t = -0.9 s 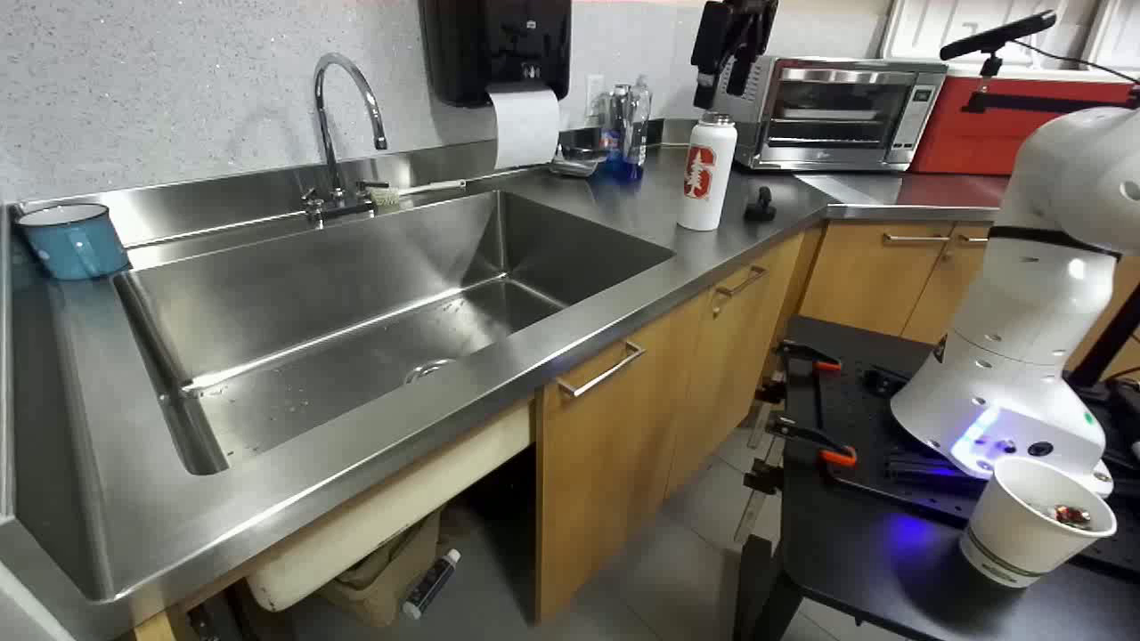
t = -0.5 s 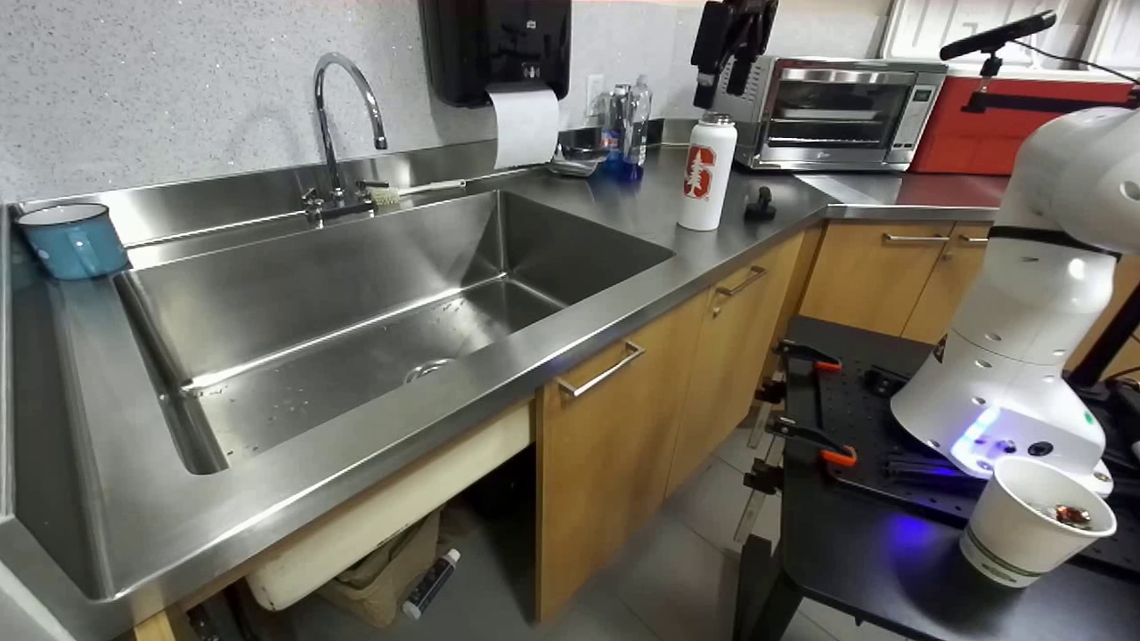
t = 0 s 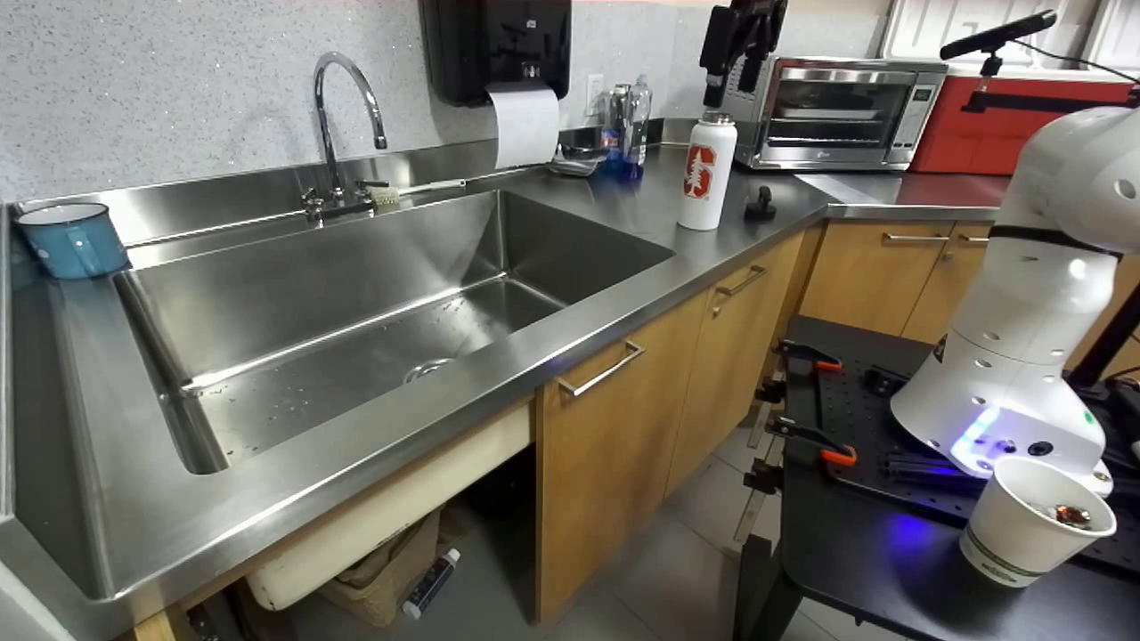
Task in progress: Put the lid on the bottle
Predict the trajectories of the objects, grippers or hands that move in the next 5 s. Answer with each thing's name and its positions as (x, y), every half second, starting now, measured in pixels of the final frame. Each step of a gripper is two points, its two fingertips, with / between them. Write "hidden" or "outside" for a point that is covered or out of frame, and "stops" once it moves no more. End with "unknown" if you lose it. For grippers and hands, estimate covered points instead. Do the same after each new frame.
gripper: (742, 92)/(712, 105) (812, 87)/(771, 97) (869, 101)/(820, 105) (869, 120)/(820, 119) (869, 116)/(820, 115) (849, 124)/(803, 122) (819, 149)/(778, 144) (806, 169)/(766, 165) (801, 186)/(761, 182) (794, 192)/(755, 187) (777, 196)/(759, 194)

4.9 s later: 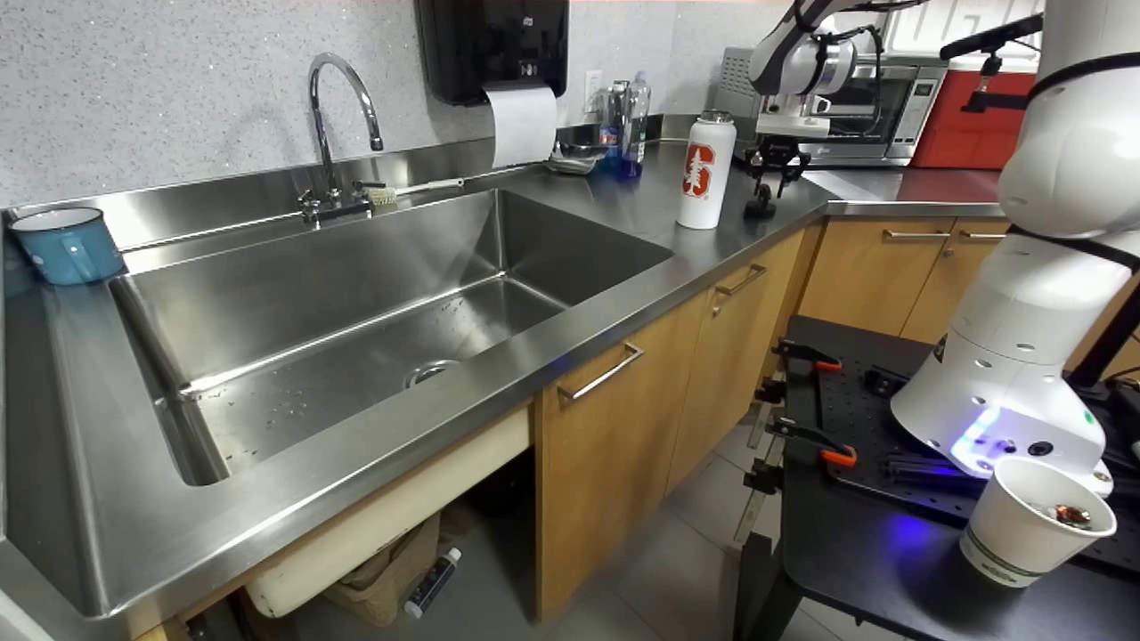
black bottle lid: (761, 205) (769, 195) (789, 133) (783, 79) (759, 70) (741, 83) (727, 96) (718, 100) stops
gripper: (779, 196)/(757, 194) (775, 189)/(767, 189) (802, 128)/(793, 128) (799, 61)/(789, 59) (767, 54)/(758, 52) (745, 71)/(735, 70) (737, 85)/(728, 84) (727, 85)/(718, 84) (726, 85)/(716, 84) (732, 89)/(722, 88) (738, 89)/(716, 87)

